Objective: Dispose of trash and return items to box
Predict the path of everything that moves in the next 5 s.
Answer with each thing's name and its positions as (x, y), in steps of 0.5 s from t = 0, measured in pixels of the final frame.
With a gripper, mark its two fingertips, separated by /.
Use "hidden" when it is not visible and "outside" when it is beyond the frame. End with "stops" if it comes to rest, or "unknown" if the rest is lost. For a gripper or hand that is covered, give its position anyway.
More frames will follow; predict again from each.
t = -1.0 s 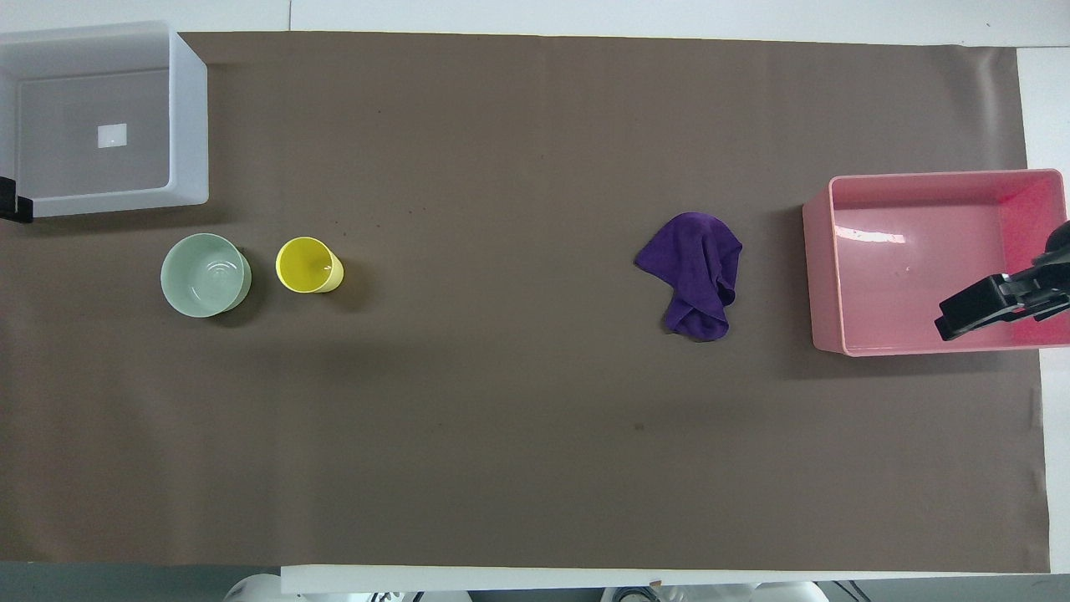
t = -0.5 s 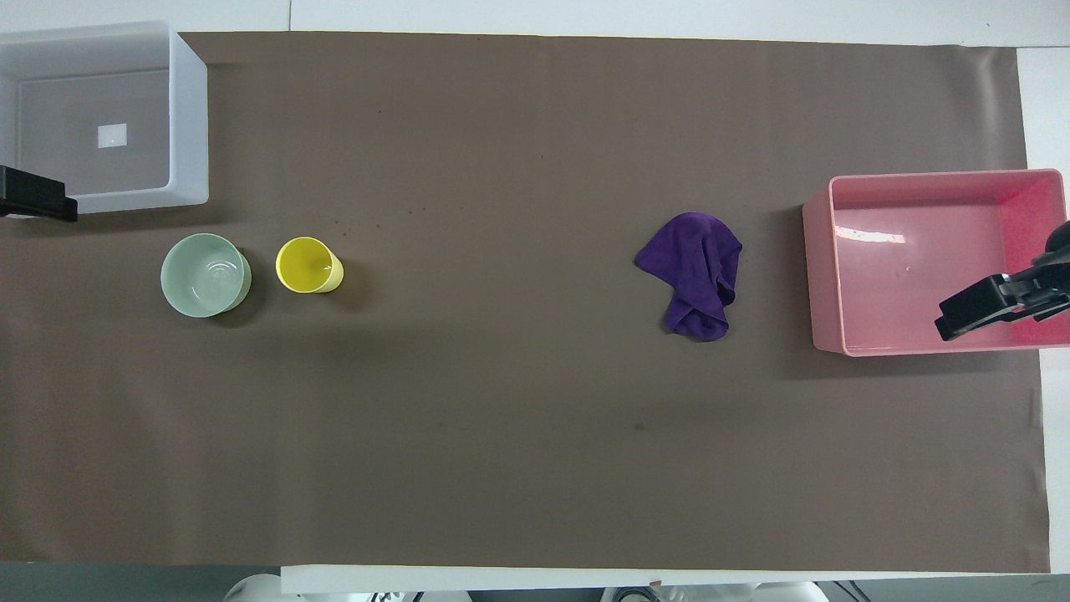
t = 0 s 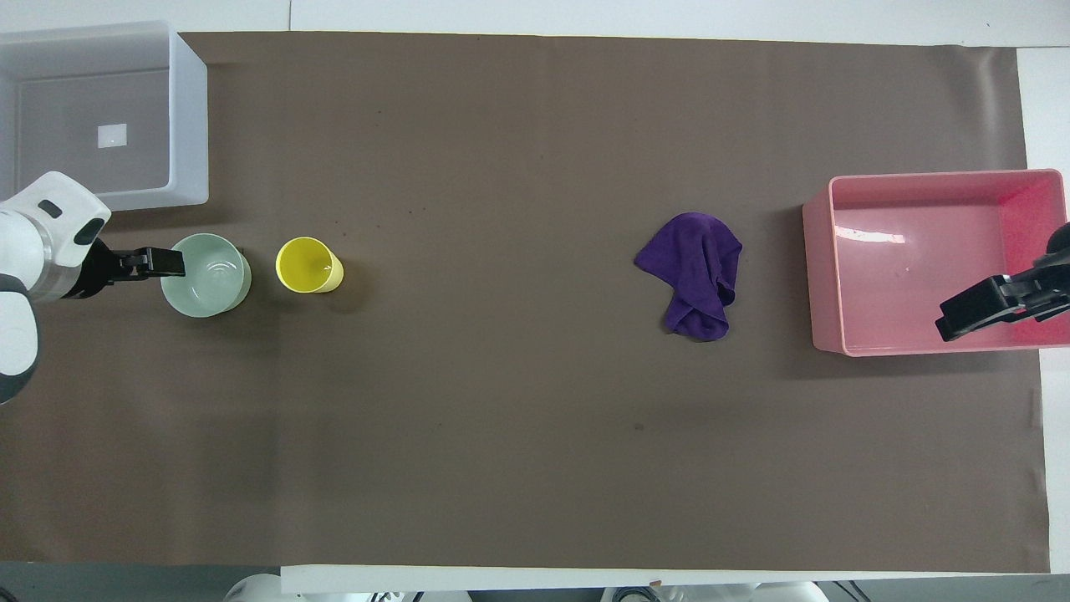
pale green bowl: (206, 274) (210, 271) (218, 263) (203, 261) (160, 216) (99, 113) (120, 109) stops
yellow cup: (309, 266) (309, 266) (309, 266) (309, 266) (309, 266) (309, 266) (309, 266) (309, 266) (309, 266) (308, 266) (284, 255)
purple cloth: (690, 274) (690, 274) (690, 274) (690, 274) (698, 272) (717, 264) (854, 255) (940, 275) (914, 290) (889, 289) (889, 289)
robot's left gripper: (175, 266)/(108, 275) (200, 264)/(168, 268) (182, 263)/(180, 264) (161, 267)/(159, 267) (79, 207)/(77, 208) (53, 125)/(51, 126) (80, 116)/(70, 120) (80, 105)/(15, 124) (265, 232)/(197, 238) (293, 273)/(250, 279) (277, 263)/(274, 264)
robot's right gripper: (1032, 312)/(947, 330) (1023, 281)/(936, 300) (811, 226)/(742, 241) (724, 228)/(668, 237) (698, 246)/(678, 250) (724, 234)/(718, 235) (862, 221)/(856, 221) (955, 246)/(949, 246) (928, 265)/(907, 266) (953, 246)/(894, 253) (959, 228)/(888, 237)

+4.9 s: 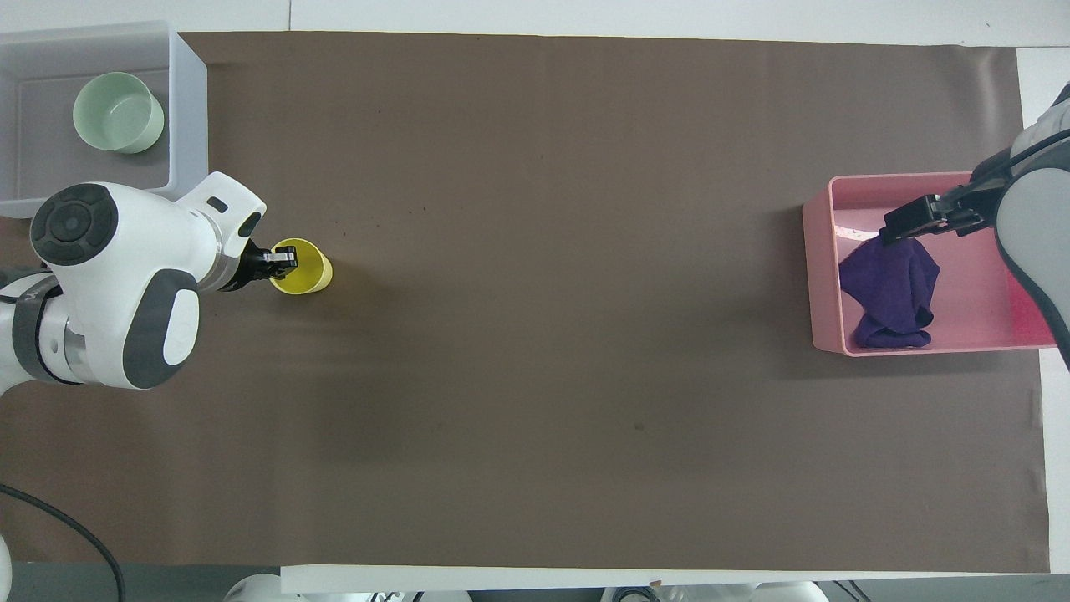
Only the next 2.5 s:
yellow cup: (299, 268) (172, 163) (104, 113) (103, 103) stops
robot's left gripper: (278, 269)/(274, 269) (157, 171)/(154, 172) (59, 119)/(56, 120) (81, 98)/(64, 106) (79, 110)/(11, 135) (91, 221)/outside
robot's right gripper: (956, 229)/(886, 238) (1021, 248)/(937, 257) (1050, 296)/(960, 307) (1054, 307)/(965, 311) (1035, 301)/(948, 304) (1035, 283)/(947, 286)

